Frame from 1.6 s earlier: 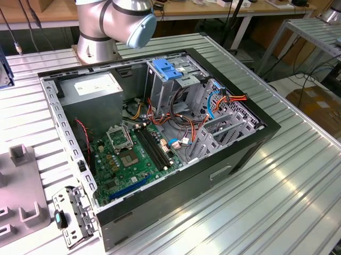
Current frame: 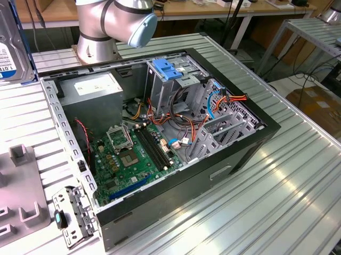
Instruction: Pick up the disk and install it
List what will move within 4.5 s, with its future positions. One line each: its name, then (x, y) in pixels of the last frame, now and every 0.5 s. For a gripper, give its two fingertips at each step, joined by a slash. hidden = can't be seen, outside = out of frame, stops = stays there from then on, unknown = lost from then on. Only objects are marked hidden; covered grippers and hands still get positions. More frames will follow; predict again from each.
hard disk in blue caddy: (0, 41) (0, 44) (0, 46) (4, 47) (12, 47) (21, 46) (31, 45) (42, 44) (53, 43) (63, 42)
gripper: outside outside outside outside outside outside outside (8, 20)/(11, 31) (22, 19)/(25, 30) (36, 18)/(39, 28)

